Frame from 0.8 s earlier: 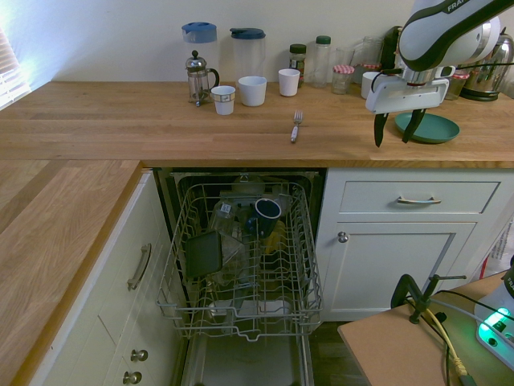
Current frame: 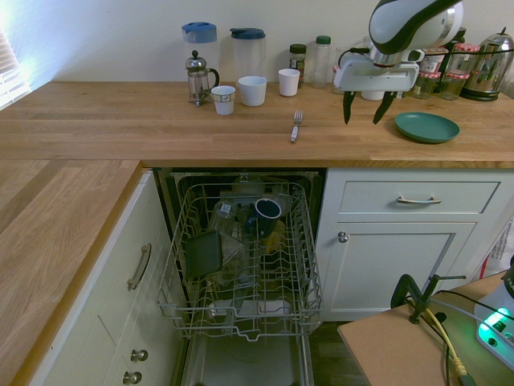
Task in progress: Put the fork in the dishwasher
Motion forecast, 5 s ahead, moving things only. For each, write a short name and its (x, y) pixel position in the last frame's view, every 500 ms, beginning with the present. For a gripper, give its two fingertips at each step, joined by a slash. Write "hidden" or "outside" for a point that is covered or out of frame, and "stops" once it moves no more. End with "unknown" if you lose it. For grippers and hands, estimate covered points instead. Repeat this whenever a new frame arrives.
fork with white handle: (296, 126) (296, 126) (296, 126) (296, 126) (296, 126) (296, 126) (297, 126) (298, 127) (296, 126) (295, 125) (287, 142)
robot gripper: (346, 125)/(374, 124) (307, 119)/(335, 120) (288, 120)/(315, 123) (285, 124)/(312, 127) (283, 127)/(309, 129) (286, 128)/(305, 129) (291, 128)/(302, 129) (296, 128)/(301, 128) (294, 126)/(299, 127) (293, 125)/(297, 126) (284, 143)/(290, 143)

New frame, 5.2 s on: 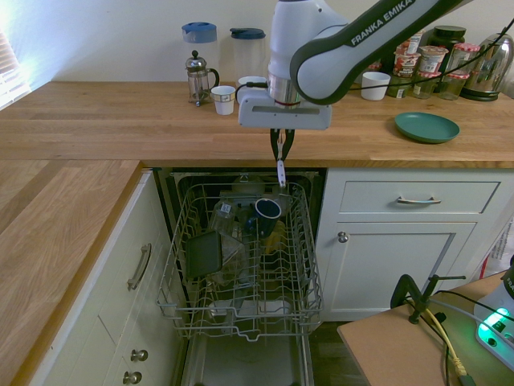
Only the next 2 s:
fork with white handle: (280, 161) (285, 219) (289, 240) (283, 252) (277, 264)
robot gripper: (277, 162)/(283, 162) (281, 216)/(286, 216) (285, 236)/(291, 236) (279, 247)/(285, 247) (273, 259)/(279, 258)

